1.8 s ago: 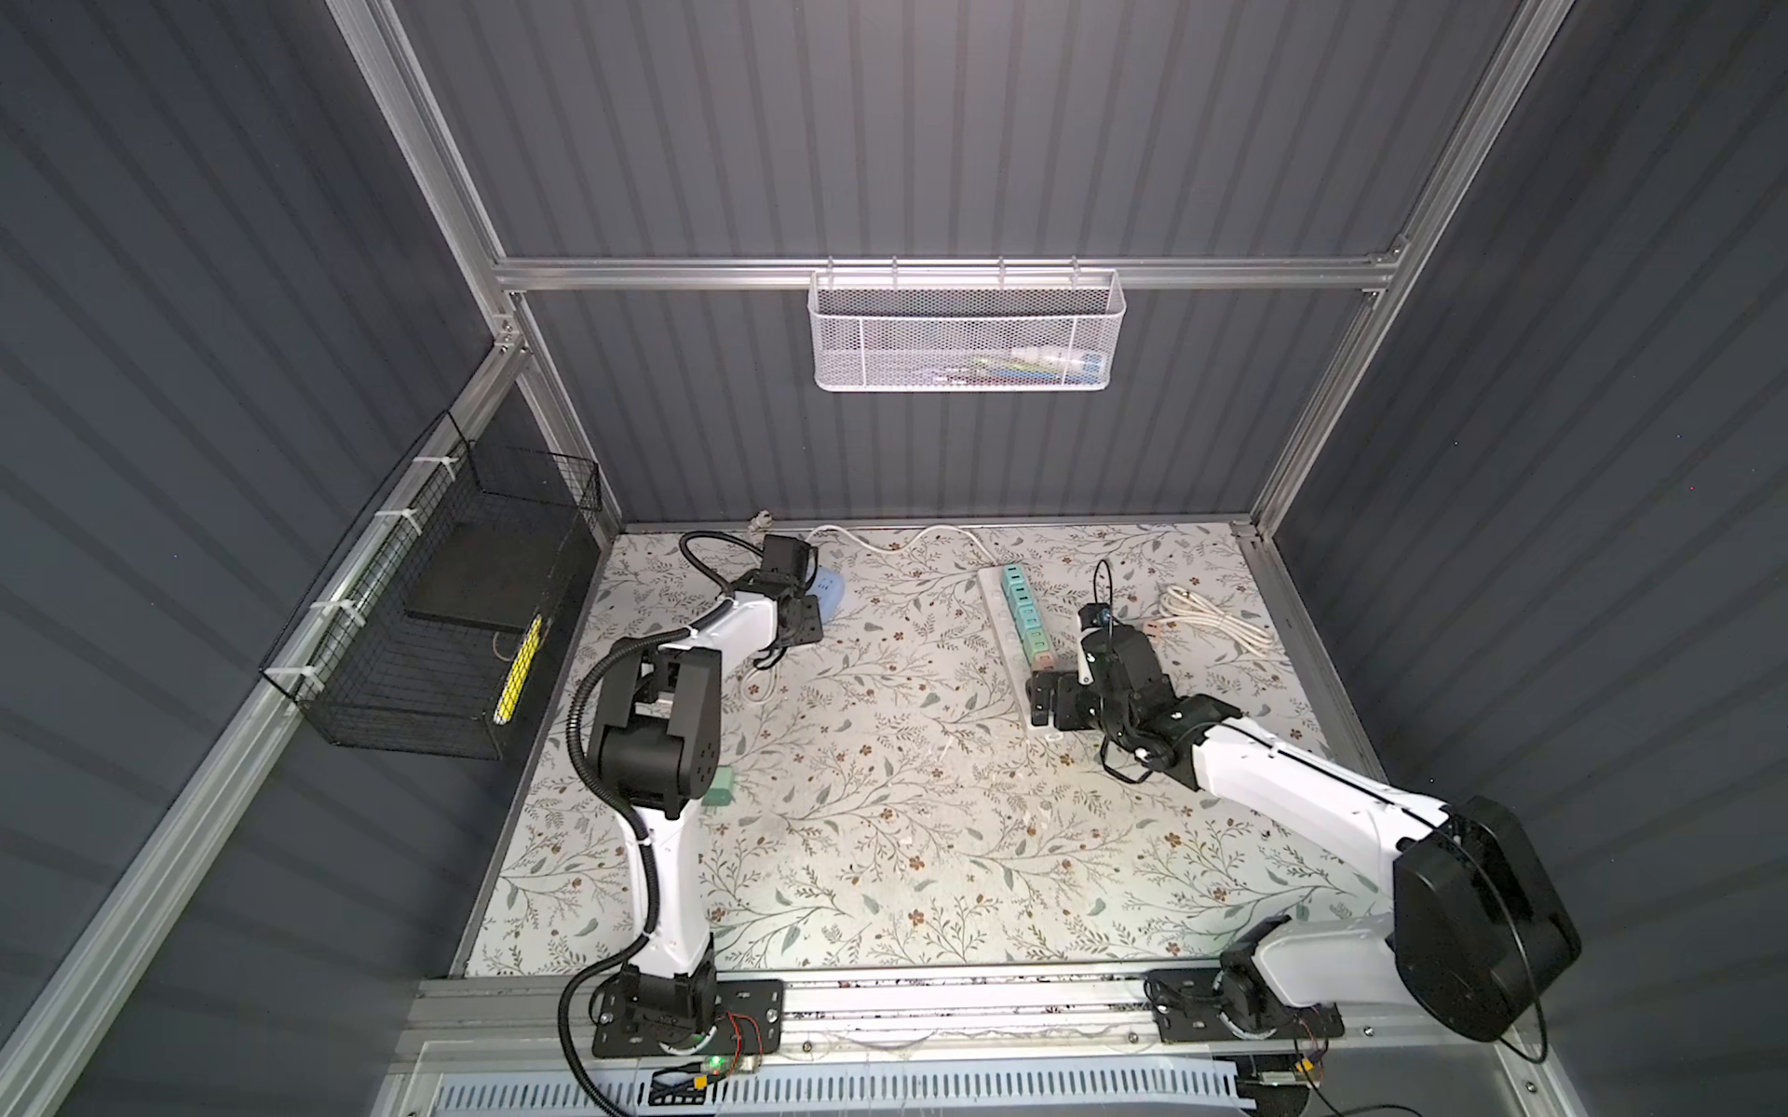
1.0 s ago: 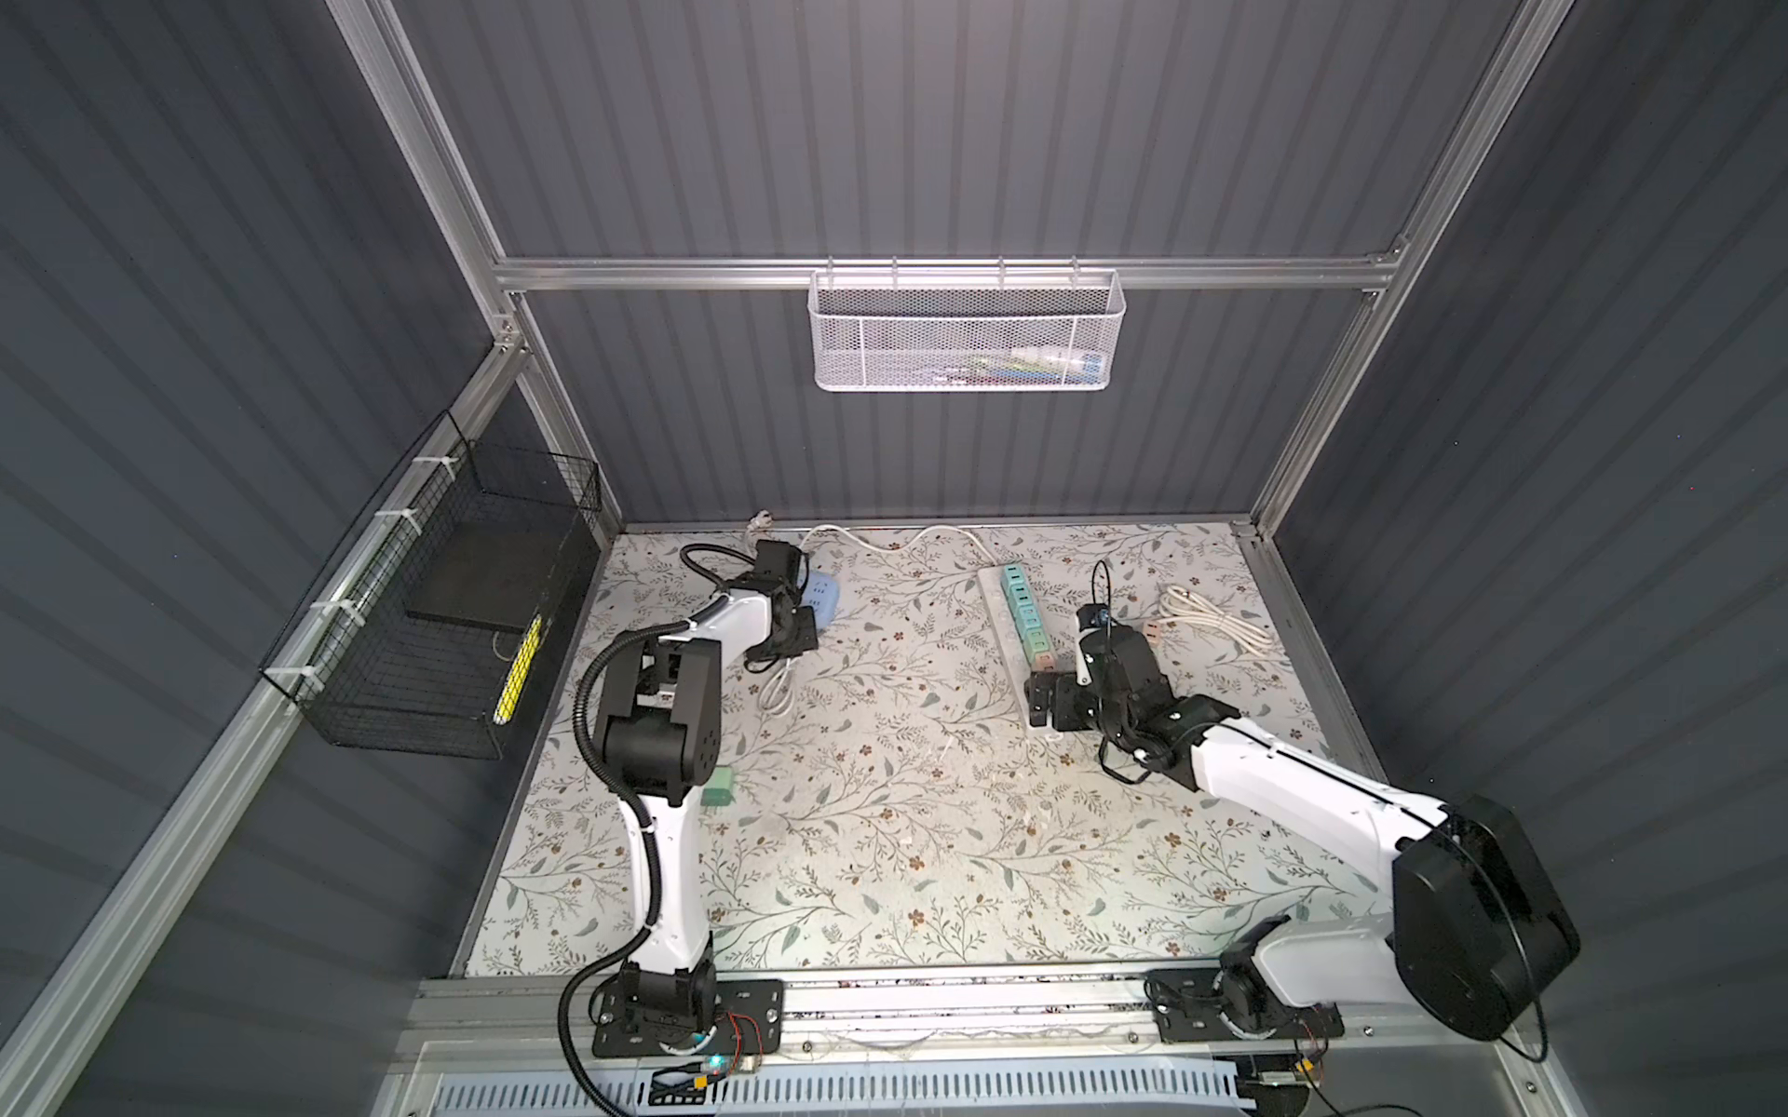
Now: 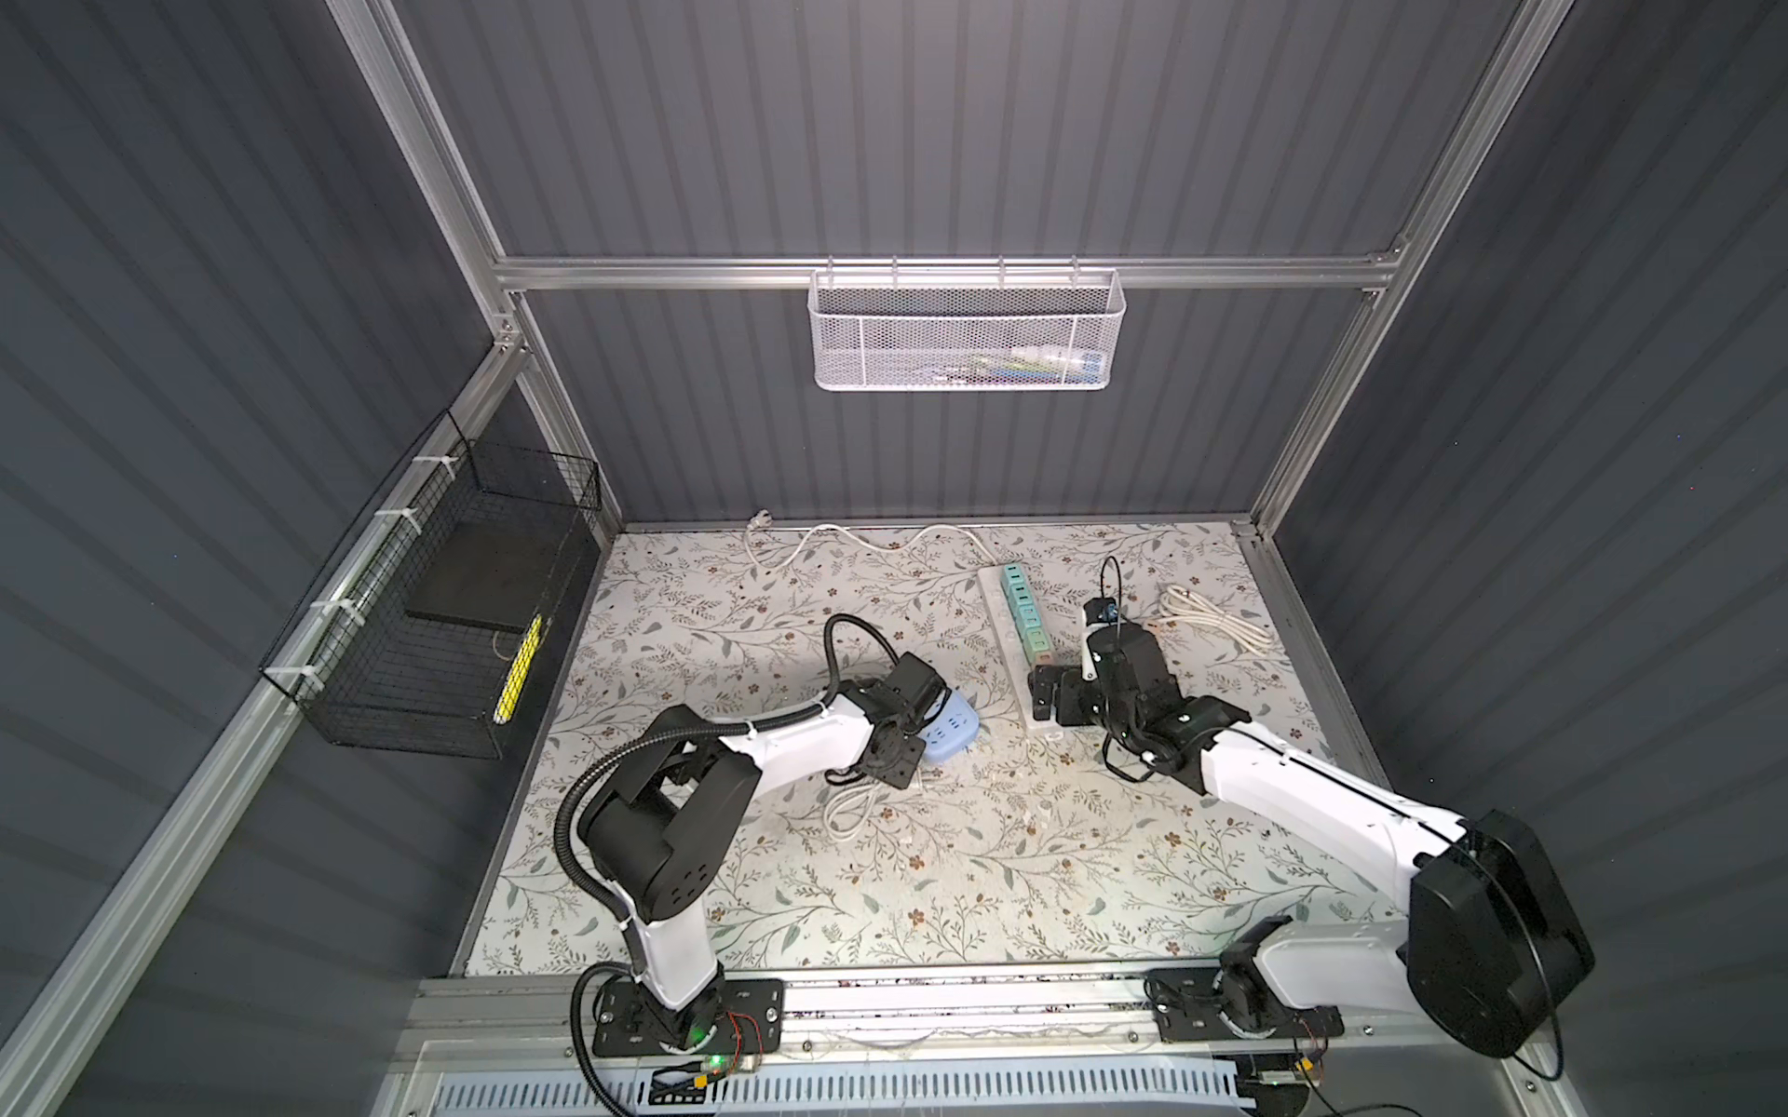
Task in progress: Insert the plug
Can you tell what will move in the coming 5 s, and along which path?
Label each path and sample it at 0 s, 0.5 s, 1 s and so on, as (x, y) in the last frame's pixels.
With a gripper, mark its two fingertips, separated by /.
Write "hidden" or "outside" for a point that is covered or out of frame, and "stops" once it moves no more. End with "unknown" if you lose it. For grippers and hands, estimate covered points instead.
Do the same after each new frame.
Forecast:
small green plug: hidden hidden (718, 787) (718, 787) hidden hidden hidden (944, 679) (974, 683) stops
robot's left gripper: (870, 753)/(900, 767) (829, 736)/(866, 752) (706, 719)/(769, 708) (676, 776)/(730, 749) (705, 795)/(750, 769) (723, 794)/(750, 781) (801, 695)/(829, 693) (913, 677)/(939, 692) (967, 675)/(991, 696) stops
robot's right gripper: (1029, 679)/(1095, 677) (1030, 679)/(1096, 678) (1029, 679)/(1095, 677) (1029, 677)/(1096, 676) (1029, 679)/(1096, 677) (1029, 679)/(1096, 677) (1029, 679)/(1095, 677) (1031, 685)/(1085, 682) (1010, 672)/(1034, 668) (981, 677)/(999, 676) (974, 676)/(986, 675)

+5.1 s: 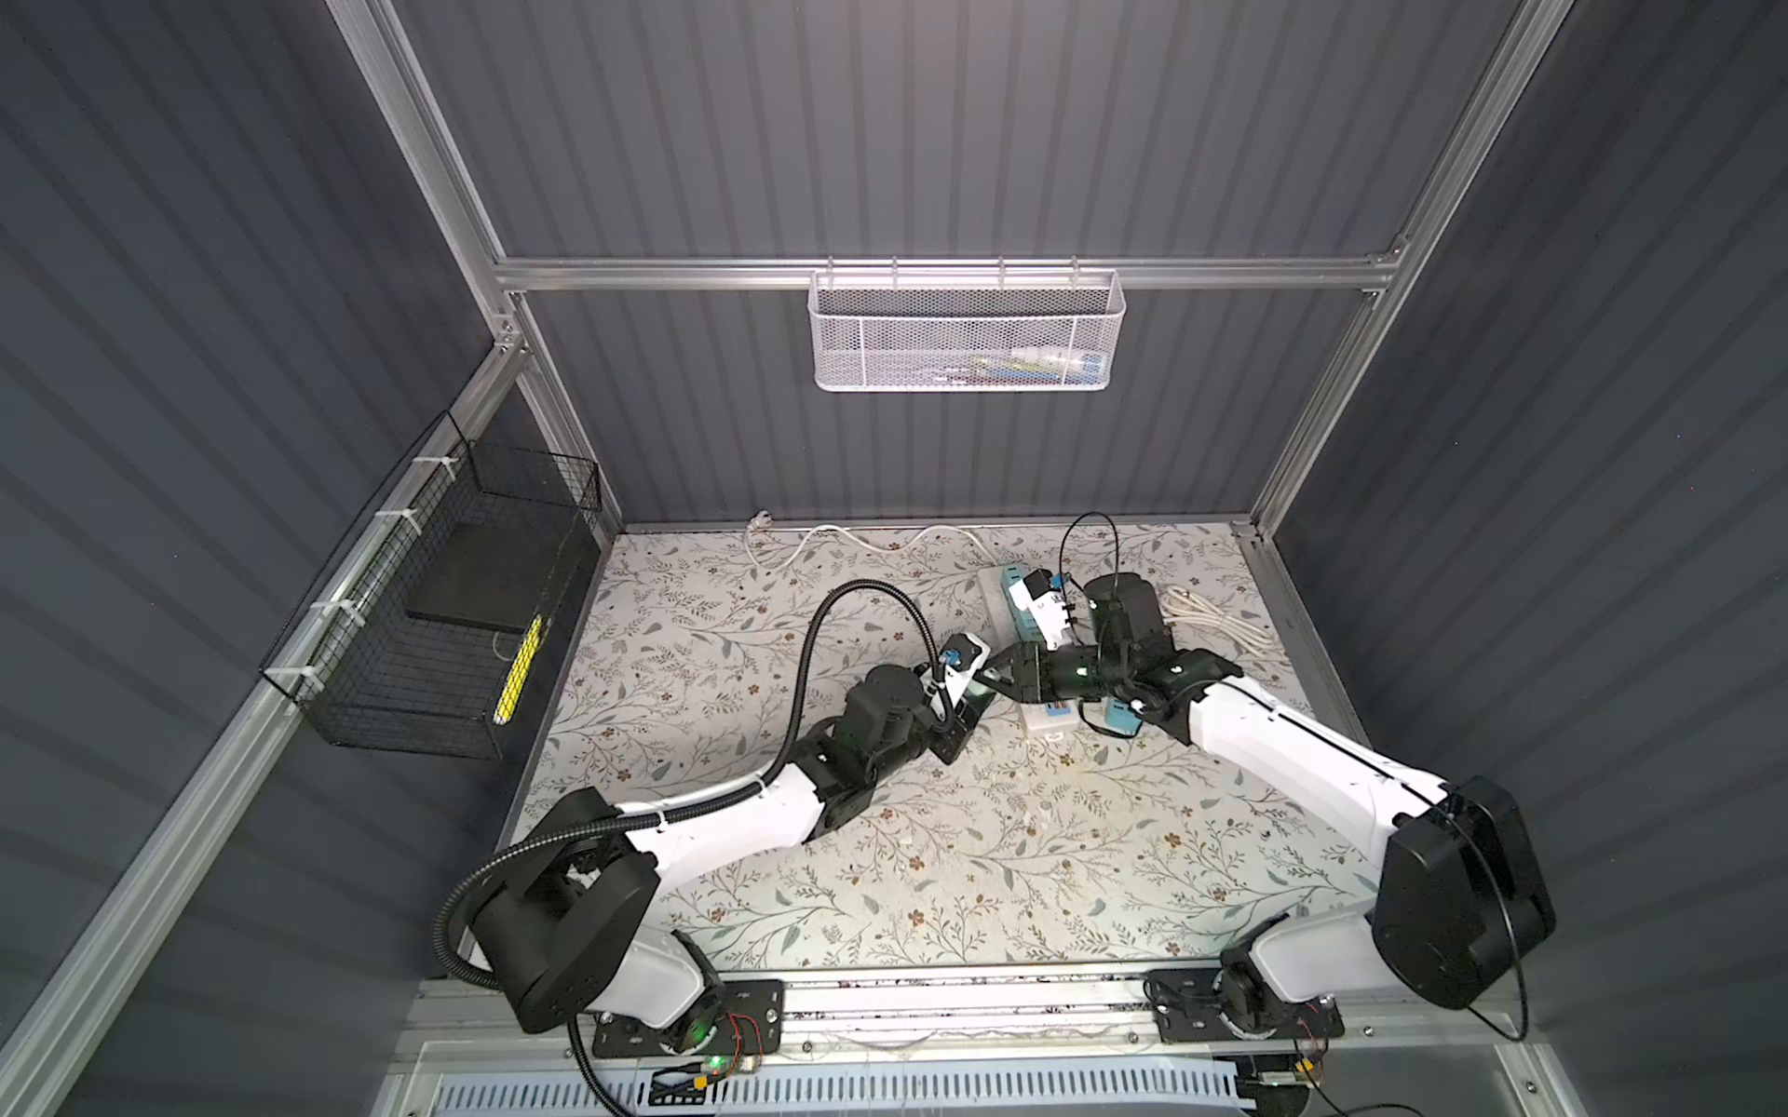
small green plug: (978, 687) (953, 665) (933, 690) hidden hidden hidden hidden hidden hidden hidden (913, 693)
robot's left gripper: (968, 673)/(995, 698) (824, 675)/(899, 682) (743, 742)/(815, 717) (736, 752)/(806, 724) (737, 751)/(806, 723) (736, 751)/(806, 723) (736, 751)/(806, 723) (736, 751)/(806, 722) (735, 750)/(805, 721) (735, 731)/(805, 700) (742, 726)/(812, 697)
robot's right gripper: (973, 676)/(984, 675) (951, 662)/(966, 659) (928, 688)/(946, 683) (916, 677)/(934, 673) (910, 679)/(928, 675) (907, 683)/(926, 678) (907, 684)/(925, 679) (903, 694)/(921, 688) (901, 695)/(920, 689) (886, 662)/(937, 647) (912, 682)/(958, 671)

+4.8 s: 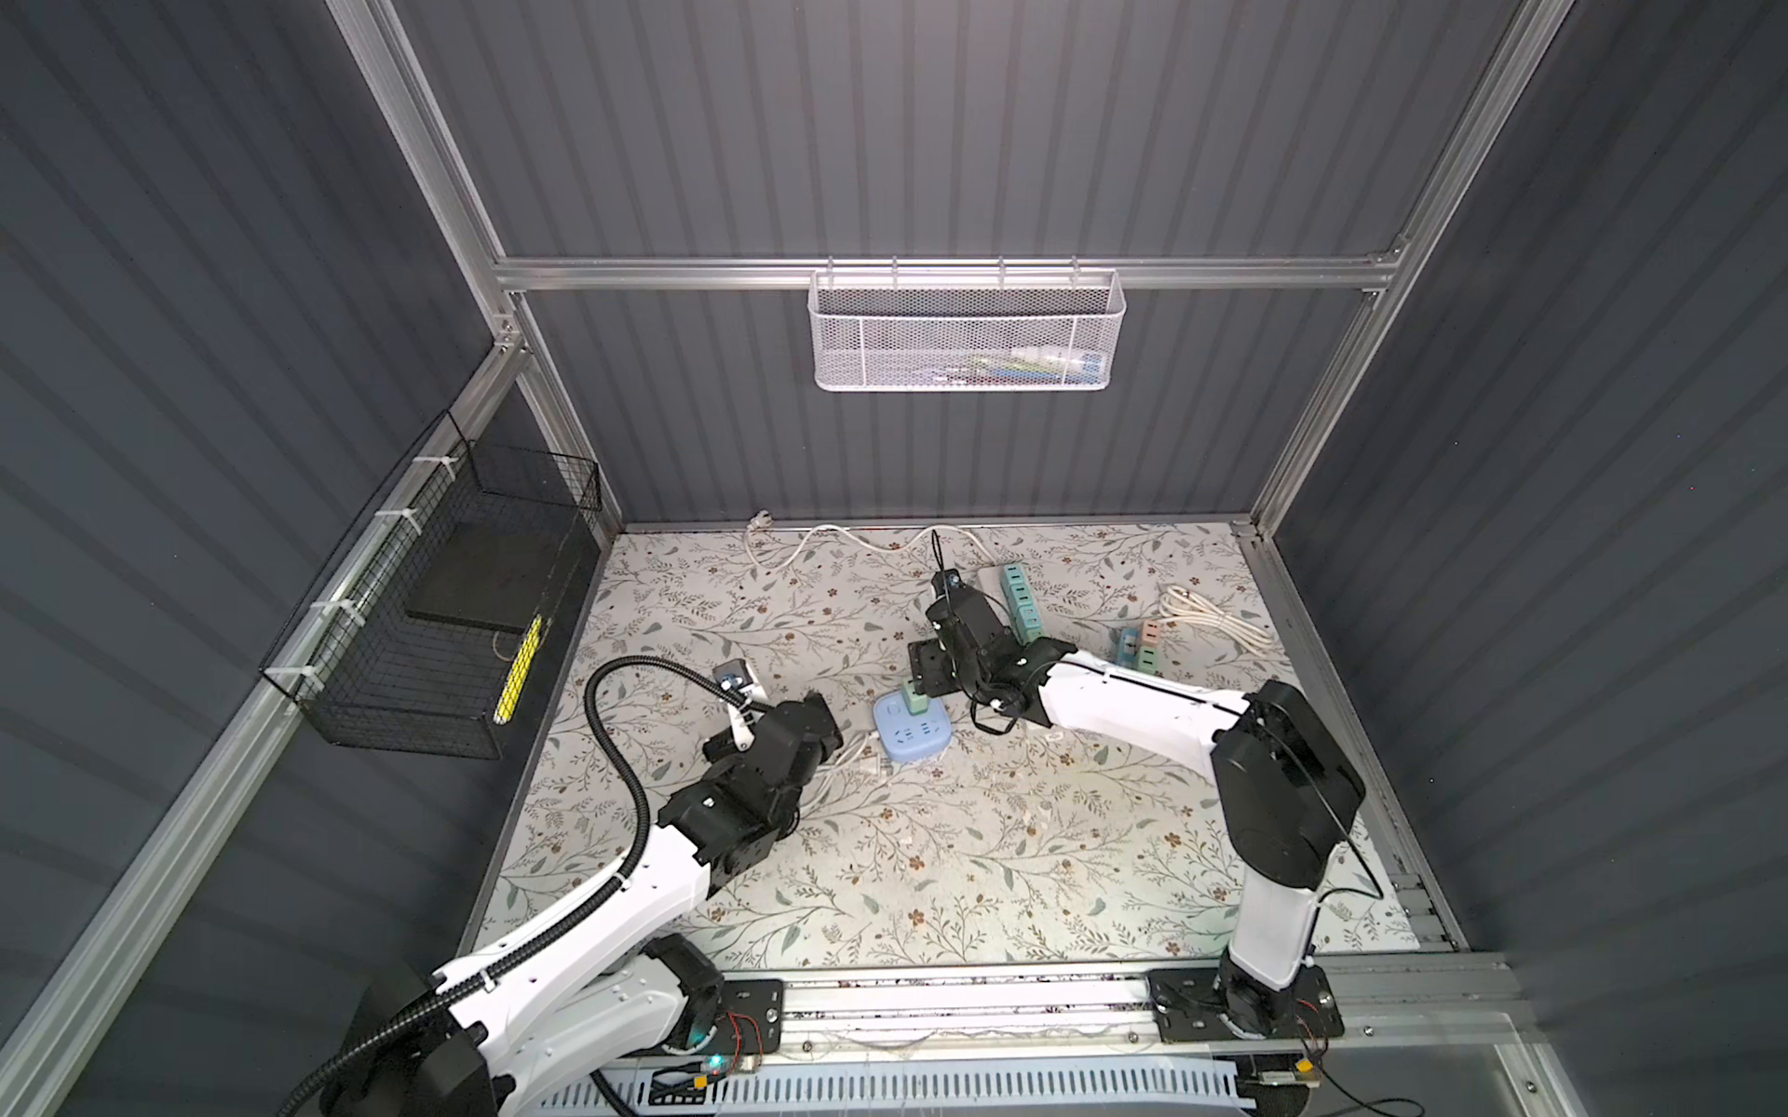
long white power strip: (1028, 645) (1028, 645) (1028, 645) (1028, 645) (1019, 645) (1004, 645) (983, 645) stops
short teal power strip: (1131, 676) (1131, 676) (1131, 676) (1131, 676) (1109, 674) (1072, 670) (1031, 667) stops
robot's left gripper: (742, 726)/(812, 696) (742, 727)/(812, 697) (748, 727)/(819, 698) (755, 727)/(824, 699) (755, 726)/(824, 698) (755, 722)/(825, 694) (755, 722)/(825, 694) (759, 693)/(833, 671) (775, 625)/(855, 626) (734, 663)/(803, 673) (695, 693)/(761, 692)
robot's right gripper: (908, 658)/(956, 647) (915, 686)/(964, 675) (1054, 621)/(1124, 631) (1090, 688)/(1154, 703) (1101, 703)/(1137, 712) (1075, 705)/(1109, 711) (1016, 700)/(1048, 700) (1006, 680)/(1056, 680) (1046, 630)/(1113, 635) (1106, 623)/(1174, 632) (1121, 637)/(1189, 630)

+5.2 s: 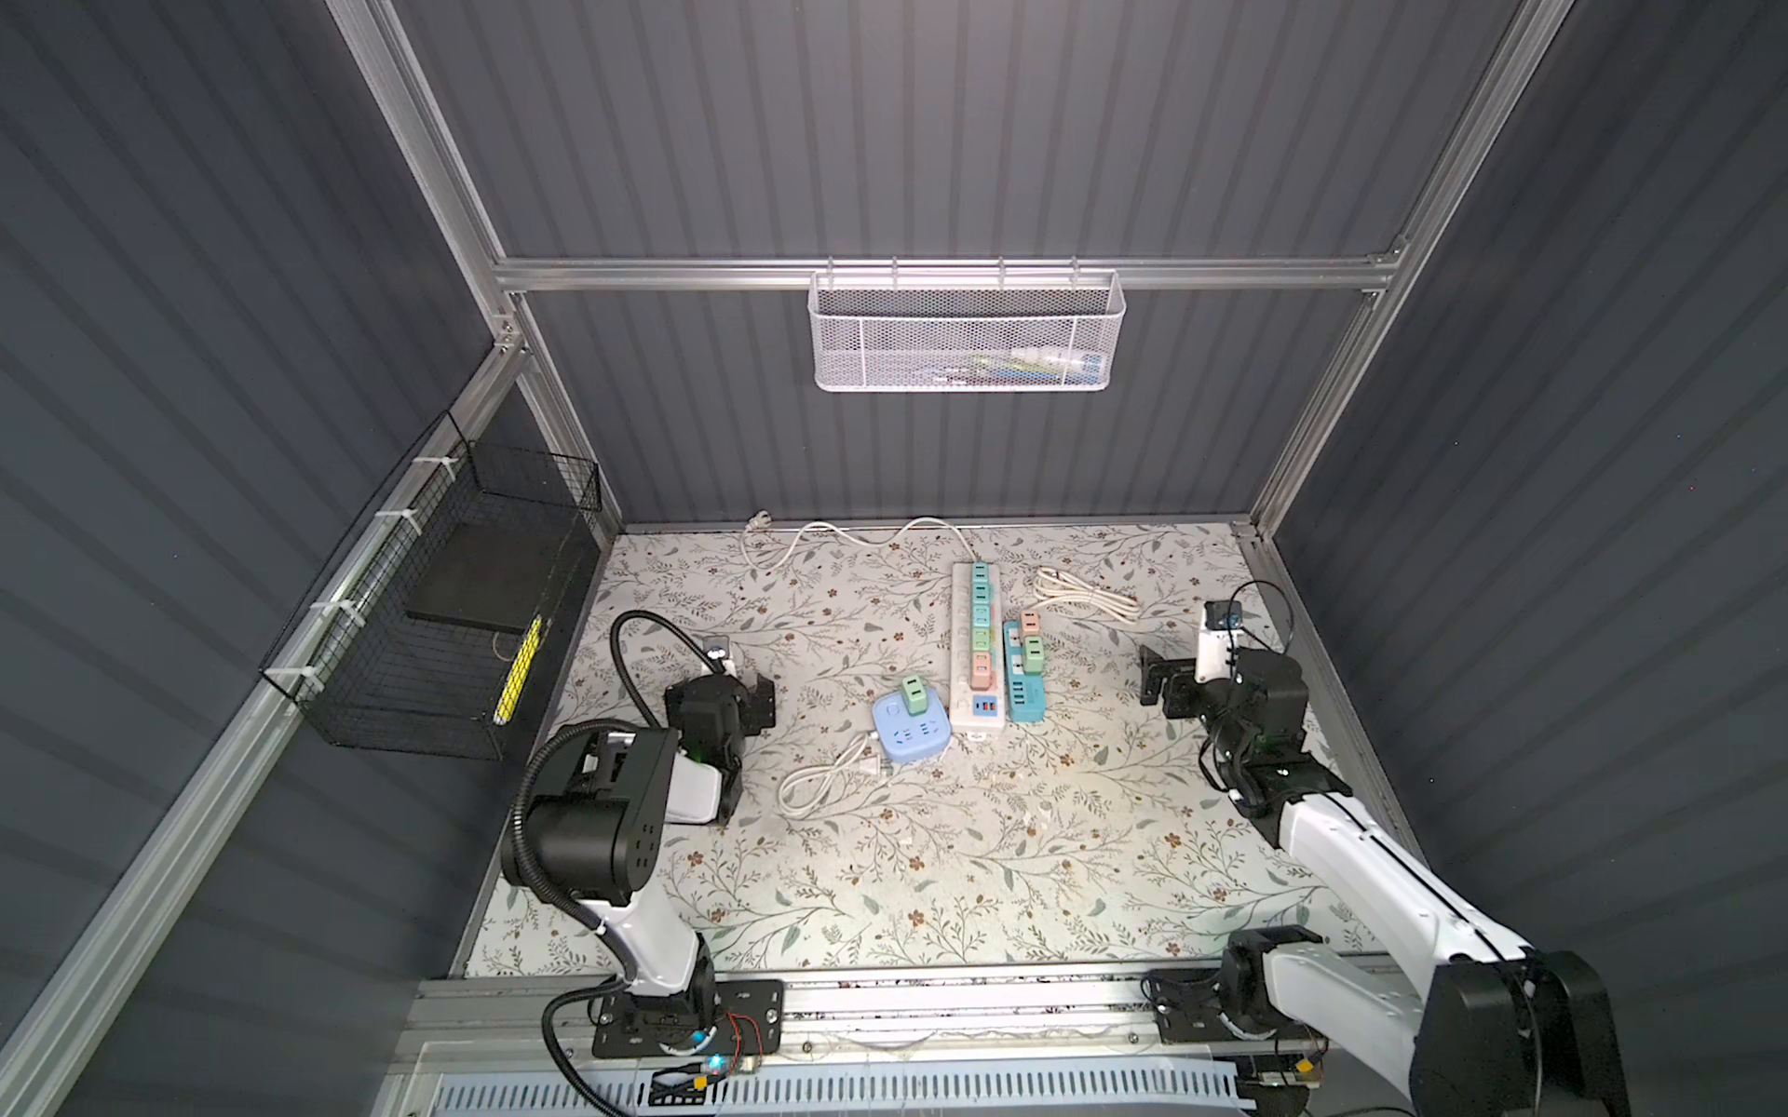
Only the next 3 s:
robot's right gripper: (1140, 649)/(1213, 644) (1158, 691)/(1229, 698) (1181, 649)/(1251, 663) stops

